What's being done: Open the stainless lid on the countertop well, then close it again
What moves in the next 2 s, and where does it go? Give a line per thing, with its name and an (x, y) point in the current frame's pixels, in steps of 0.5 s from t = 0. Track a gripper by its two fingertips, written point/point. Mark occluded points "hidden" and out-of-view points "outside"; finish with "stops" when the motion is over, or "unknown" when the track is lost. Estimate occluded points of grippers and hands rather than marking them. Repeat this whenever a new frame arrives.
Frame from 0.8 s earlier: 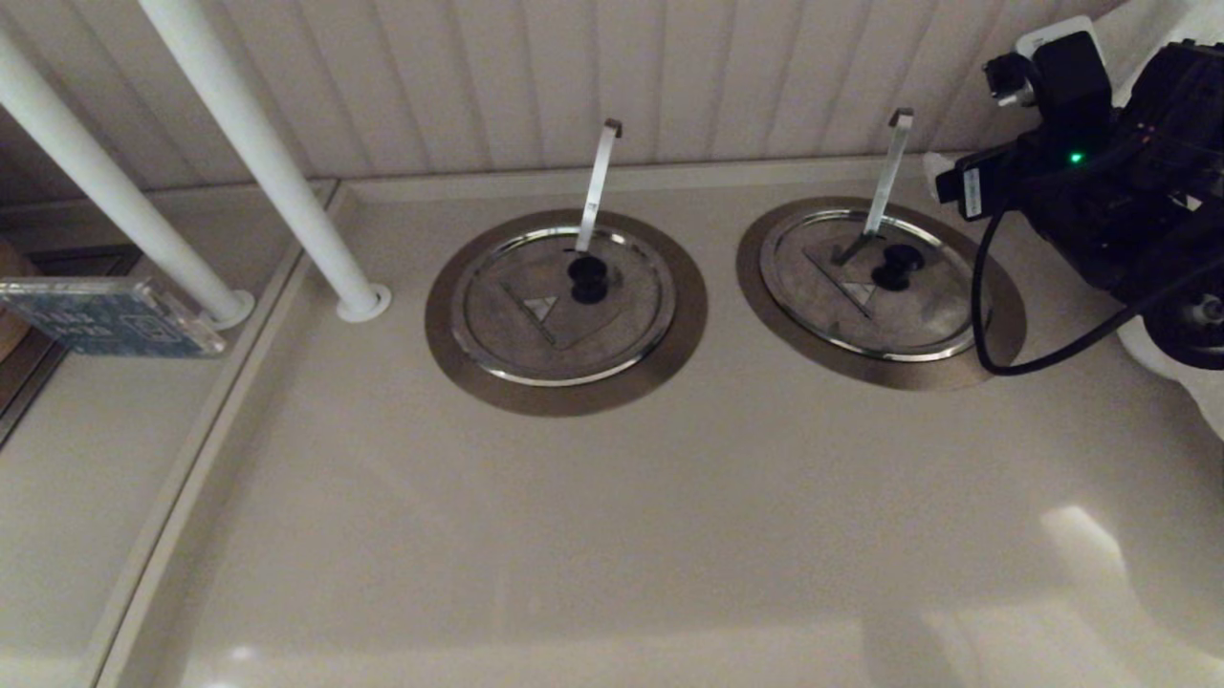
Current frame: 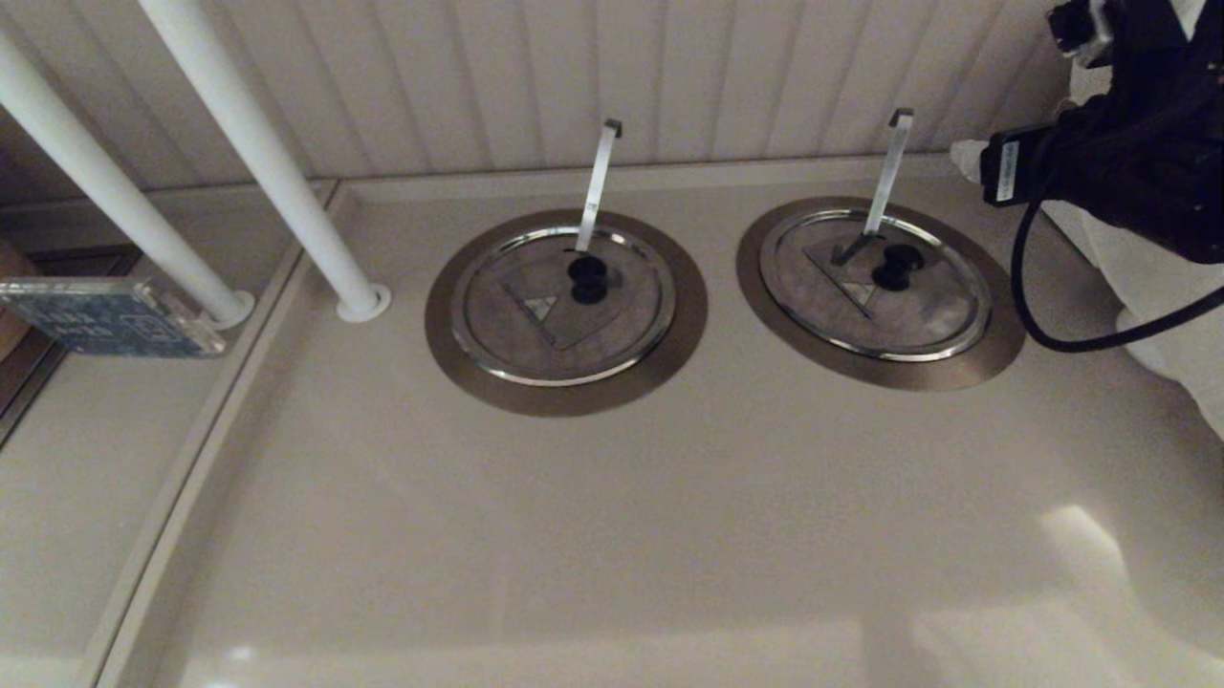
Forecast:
robot's right gripper: (959, 148)/(1056, 129) (1126, 199)/(1129, 199) outside outside outside

